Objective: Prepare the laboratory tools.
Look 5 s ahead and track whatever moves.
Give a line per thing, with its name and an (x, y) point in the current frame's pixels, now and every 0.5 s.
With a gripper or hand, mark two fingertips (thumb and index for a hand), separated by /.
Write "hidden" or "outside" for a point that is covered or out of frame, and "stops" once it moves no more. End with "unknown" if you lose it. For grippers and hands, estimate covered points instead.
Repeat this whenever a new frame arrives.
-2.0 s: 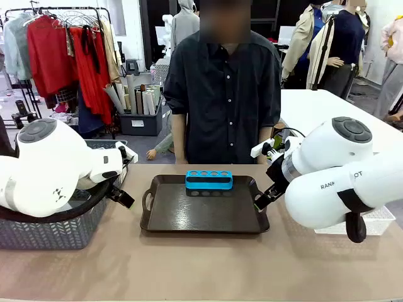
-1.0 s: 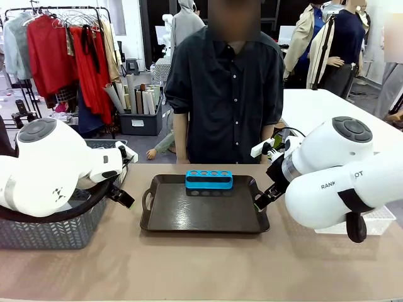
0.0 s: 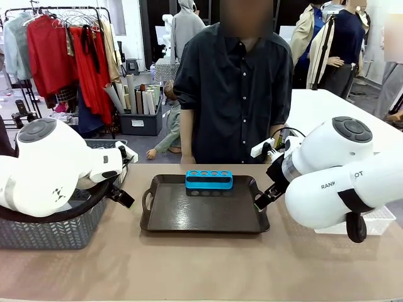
yellow test tube with blue cap: hidden hidden (342, 189) (342, 189) (342, 189) (342, 189) (342, 189) (342, 189) (342, 189) (337, 184) (320, 155)
hand on the left: (195, 170)/(190, 179) (188, 174)/(183, 182) (186, 175)/(181, 184) (186, 175)/(181, 184) (185, 176)/(180, 184) (186, 175)/(181, 184) (189, 174)/(184, 183) (195, 172)/(190, 181) (197, 170)/(192, 179) stops
hand on the right: (266, 176)/(270, 184) (258, 176)/(262, 185) (257, 176)/(261, 185) (256, 176)/(260, 185) (256, 176)/(259, 185) (257, 176)/(260, 184) (268, 168)/(272, 176) (296, 157)/(300, 161) (327, 167)/(338, 169) (334, 184)/(349, 188) (319, 152)/(330, 153)
robot's left gripper: (131, 207)/(111, 194) (137, 216)/(118, 204) (138, 196)/(121, 186) (138, 165)/(124, 152) (134, 148)/(122, 136) (135, 145)/(124, 132) (137, 146)/(126, 133) (136, 145)/(125, 132) (129, 146)/(118, 134) (108, 132)/(94, 120) (86, 137)/(71, 124)
robot's right gripper: (276, 193)/(257, 207) (268, 190)/(248, 204) (273, 177)/(255, 189) (284, 147)/(267, 159) (293, 133)/(279, 144) (300, 132)/(287, 142) stops

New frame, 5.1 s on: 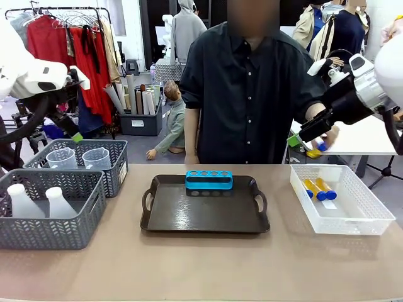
clear plastic measuring cup: (63, 164) (63, 164) (63, 164) (63, 164) (63, 164) (63, 164) (63, 164) (63, 164) (65, 164) (65, 151) (78, 119)
yellow test tube with blue cap: (317, 150) (257, 97) (248, 68) (239, 39) (230, 9) (230, 18) (229, 43) (227, 133) (227, 161) (225, 172) (225, 172)
hand on the left: (198, 169)/(193, 178) (193, 172)/(188, 181) (191, 174)/(186, 182) (190, 175)/(185, 184) (189, 176)/(184, 185) (189, 176)/(184, 185) (189, 175)/(184, 184) (191, 172)/(186, 181) (193, 169)/(188, 178) (196, 167)/(191, 176) (201, 169)/(196, 177)
hand on the right: (316, 146)/(326, 145) (256, 96)/(259, 86) (250, 65)/(250, 57) (244, 33)/(241, 29) (238, 2)/(232, 0) (237, 10)/(231, 4) (234, 35)/(230, 26) (224, 128)/(226, 116) (224, 160)/(225, 151) (229, 165)/(224, 164) (267, 158)/(261, 153)
robot's left gripper: (80, 140)/(64, 125) (66, 148)/(47, 135) (66, 150)/(47, 137) (63, 157)/(42, 149) (63, 163)/(40, 159) (63, 172)/(40, 168) (64, 177)/(42, 173) (58, 177)/(47, 175) (54, 175)/(50, 174) (52, 159)/(48, 158) (59, 123)/(56, 122)

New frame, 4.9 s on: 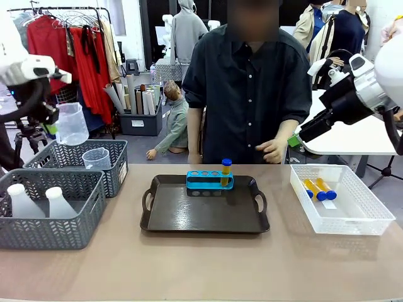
clear plastic measuring cup: (70, 124) (110, 100) (149, 105) (174, 118) (174, 115) (197, 151) (219, 169) (241, 187) (240, 193) (239, 200) (239, 201)
amber test tube with blue cap: (326, 189) (326, 189) (326, 189) (326, 189) (326, 189) (326, 189) (328, 186) (330, 183) (298, 145) (265, 106) (242, 72)
hand on the right: (264, 157)/(256, 148) (279, 164)/(283, 170) (276, 170)/(280, 178) (275, 171)/(278, 179) (277, 143)/(281, 148) (321, 182)/(332, 189) (323, 183)/(336, 189) (324, 184)/(340, 189) (294, 144)/(304, 143) (263, 105)/(268, 96) (237, 67)/(240, 53)
robot's left gripper: (55, 131)/(52, 129) (86, 107)/(84, 106) (126, 108)/(125, 106) (151, 121)/(150, 119) (150, 118)/(150, 116) (172, 147)/(172, 145) (202, 169)/(203, 167) (218, 184)/(219, 182) (218, 195)/(219, 192) (215, 196)/(217, 190) (209, 192)/(213, 178)

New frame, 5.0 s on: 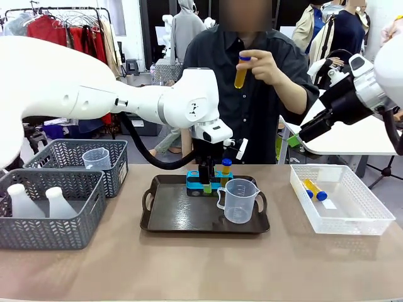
amber test tube with blue cap: (242, 72) (234, 48) (232, 33) (232, 20) (231, 8) (222, 72) (214, 154) (215, 172) stops
hand on the right: (237, 67)/(240, 53) (231, 41)/(234, 28) (232, 26)/(232, 16) (235, 13)/(232, 8) (238, 0)/(232, 0) (223, 65)/(222, 51) (213, 151)/(212, 142) (215, 165)/(212, 160) (239, 160)/(236, 158) (267, 161)/(273, 166) (273, 168)/(277, 176)
robot's left gripper: (209, 192)/(213, 178) (201, 182)/(206, 167) (176, 155)/(178, 140) (144, 128)/(133, 115) (118, 130)/(94, 119) (96, 143)/(68, 135) (95, 145)/(67, 138) (87, 151)/(57, 145) (75, 171)/(43, 169) (74, 187)/(42, 185) (72, 196)/(40, 196)

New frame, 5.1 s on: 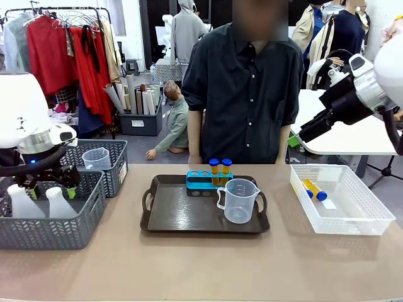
translucent white conical flask: (61, 208) (61, 208) (61, 208) (60, 178) (68, 131) (85, 101) (97, 94) (109, 86) (127, 98) (148, 124) (161, 145)
yellow test tube with blue cap: (315, 189) (315, 189) (319, 190) (314, 174) (276, 125) (236, 74) (233, 42) (230, 10) (228, 8) (221, 38) (209, 94)
hand on the left: (202, 171)/(197, 179) (200, 169)/(195, 177) (200, 167)/(195, 176) (200, 168)/(195, 177) (196, 170)/(191, 179) (192, 171)/(187, 180) stops
hand on the right: (274, 170)/(278, 178) (296, 151)/(307, 157) (313, 187)/(329, 194) (309, 172)/(323, 177) (274, 123)/(281, 120) (236, 71)/(237, 63) (236, 39)/(234, 34) (236, 6)/(230, 6) (235, 1)/(229, 0) (222, 29)/(219, 21) (206, 86)/(203, 75)
robot's left gripper: (71, 198)/(40, 197) (64, 202)/(48, 202) (64, 200)/(50, 200) (60, 167)/(46, 166) (68, 117)/(53, 115) (91, 78)/(78, 74) (110, 70)/(99, 65) (111, 71)/(100, 66) (120, 80)/(110, 75) (150, 108)/(143, 104) (162, 136)/(156, 132)

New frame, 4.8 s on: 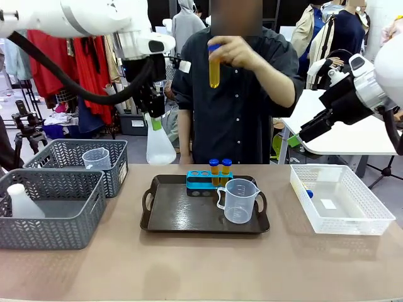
translucent white conical flask: (159, 142) (164, 150) (161, 146) (161, 146) (160, 145) (160, 145) (160, 145) (163, 150) (176, 165) (184, 177) (191, 187)
yellow test tube with blue cap: (215, 65) (201, 136) (204, 161) (204, 165) (204, 170) stops
hand on the left: (192, 171)/(187, 180) (193, 171)/(188, 179) (192, 171)/(187, 179) (196, 169)/(191, 178) (200, 168)/(195, 176) (202, 168)/(196, 176) (200, 169)/(195, 178) (198, 169)/(193, 178) (197, 168)/(192, 177) stops
hand on the right: (210, 57)/(208, 43) (198, 130)/(196, 122) (203, 157)/(199, 150) (233, 159)/(233, 157) (264, 161)/(266, 165) (280, 163)/(284, 171) (274, 168)/(278, 176) (270, 162)/(275, 168) (289, 151)/(297, 157) (297, 163)/(309, 169) (302, 180)/(317, 187)
robot's left gripper: (159, 130)/(152, 126) (163, 137)/(157, 133) (160, 134)/(154, 130) (158, 132)/(152, 129) (159, 133)/(153, 129) (159, 133)/(153, 129) (159, 133)/(153, 129) (162, 137)/(156, 133) (178, 155)/(173, 149) (185, 169)/(181, 163) (194, 179)/(190, 172)

